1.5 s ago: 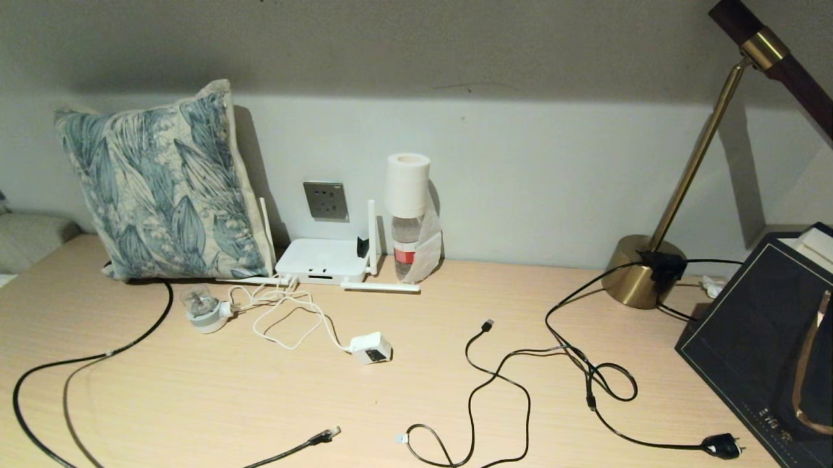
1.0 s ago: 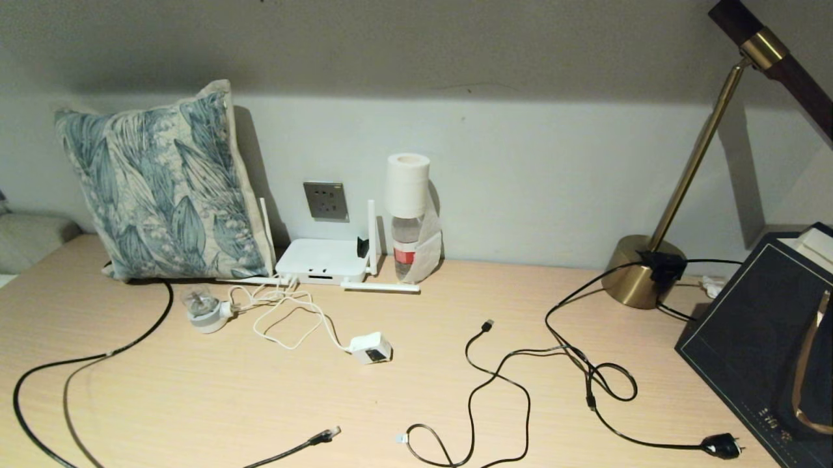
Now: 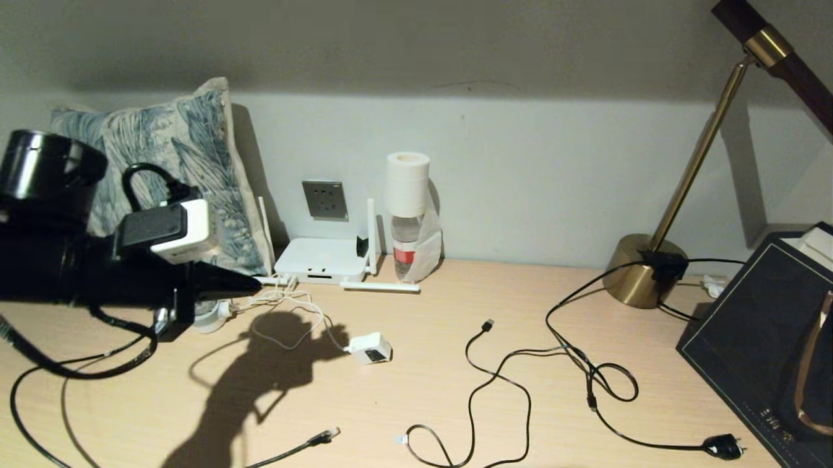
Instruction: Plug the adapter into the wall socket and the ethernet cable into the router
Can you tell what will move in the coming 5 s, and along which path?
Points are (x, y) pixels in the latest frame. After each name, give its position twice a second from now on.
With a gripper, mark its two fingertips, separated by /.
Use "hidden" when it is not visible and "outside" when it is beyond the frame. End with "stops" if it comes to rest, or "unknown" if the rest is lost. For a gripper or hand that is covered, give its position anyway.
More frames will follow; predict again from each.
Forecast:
white power adapter: (371, 347) (371, 347) (371, 347) (371, 347) (371, 347) (371, 347) (371, 347) (371, 343) (335, 296) (267, 211) (210, 146)
robot's left gripper: (258, 285)/(258, 287) (335, 325)/(333, 338) (374, 316)/(364, 356) (376, 311)/(365, 359) (375, 314)/(365, 366) (379, 314)/(372, 367) (379, 313)/(373, 365) (379, 322)/(376, 351) (380, 320)/(380, 332) (343, 232)/(348, 244) (197, 124)/(209, 125)

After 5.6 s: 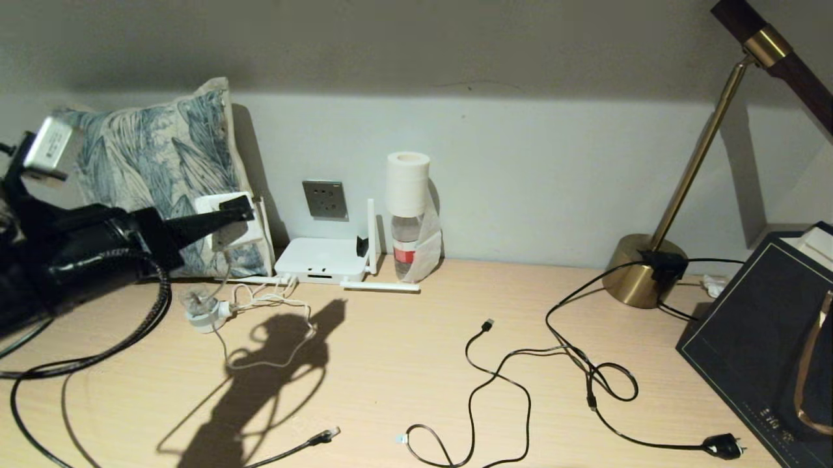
white power adapter: (226, 218) (234, 207) (256, 207) (280, 208) (301, 208) (304, 210) (306, 210) (308, 208) stops
robot's left gripper: (219, 216)/(231, 214) (229, 204)/(243, 205) (266, 195)/(279, 197) (291, 198)/(303, 200) (302, 205)/(313, 206) (307, 209)/(317, 209) (308, 207)/(319, 208) (310, 206)/(320, 206) stops

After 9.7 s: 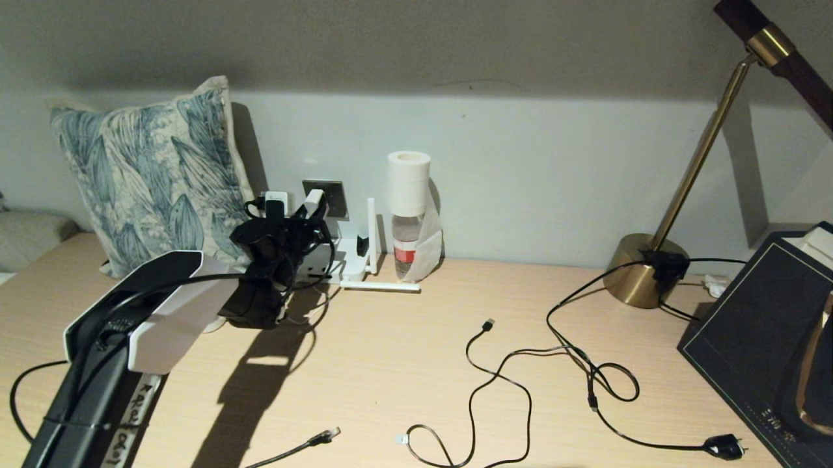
robot's left gripper: (315, 201)/(326, 201) (315, 197)/(325, 198) (314, 198)/(325, 199) (313, 200)/(323, 201) (314, 204)/(324, 205) (315, 206)/(325, 207) (315, 206)/(325, 207) (315, 205)/(325, 206) (314, 207)/(334, 208) (304, 207)/(339, 209) (284, 198)/(330, 205)

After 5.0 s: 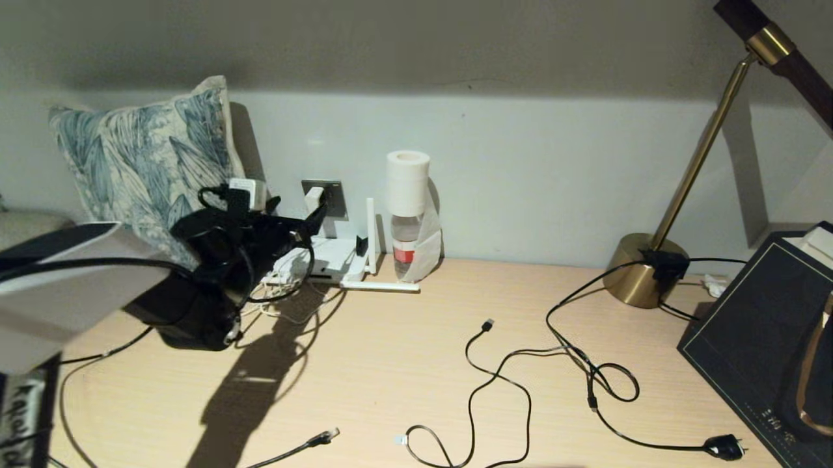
black ethernet cable plug: (324, 437) (324, 437) (324, 437) (324, 437) (324, 437) (324, 437) (324, 437) (323, 424) (329, 398) (339, 368) (369, 344)
robot's left gripper: (284, 198)/(330, 205) (283, 270)/(314, 325) (282, 390)/outside (292, 396)/outside (301, 394)/(293, 465) (305, 394)/(298, 463) (301, 393)/(295, 458) (297, 411)/(295, 436) (295, 426)/(295, 428) (313, 374)/(313, 375) (339, 363)/(338, 365)

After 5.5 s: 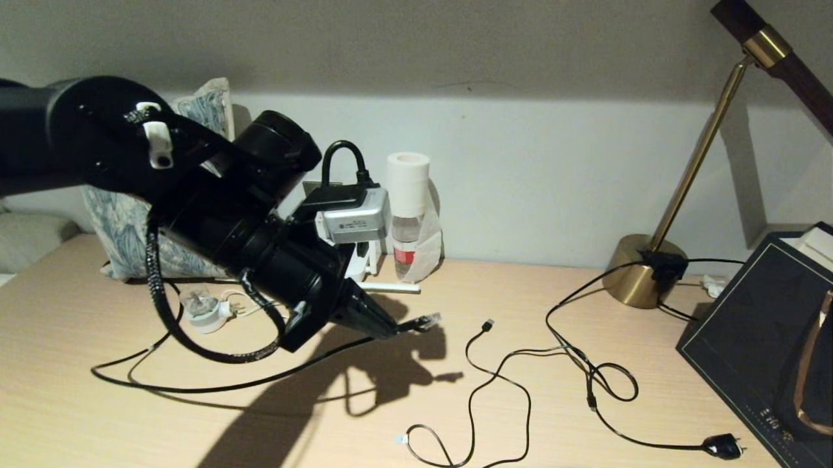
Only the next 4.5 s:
black ethernet cable plug: (420, 324) (451, 311) (482, 298) (510, 309) (521, 316) (539, 333) (534, 353) (518, 355) (531, 343) (529, 342)
robot's left gripper: (402, 328)/(401, 330) (436, 305)/(436, 307) (464, 301)/(464, 303) (492, 310)/(492, 312) (500, 316)/(500, 319) (517, 332)/(518, 335) (511, 354)/(511, 356) (493, 357)/(493, 360) (503, 344)/(503, 346) (502, 343)/(502, 346)
robot's right gripper: outside (815, 379)/(815, 378) (639, 257)/(638, 257) (604, 297)/(604, 296) (590, 310)/(592, 284) (588, 337)/(586, 286) (577, 368)/(573, 300) (531, 369)/(538, 293) (514, 347)/(528, 276) (508, 350)/(522, 285)

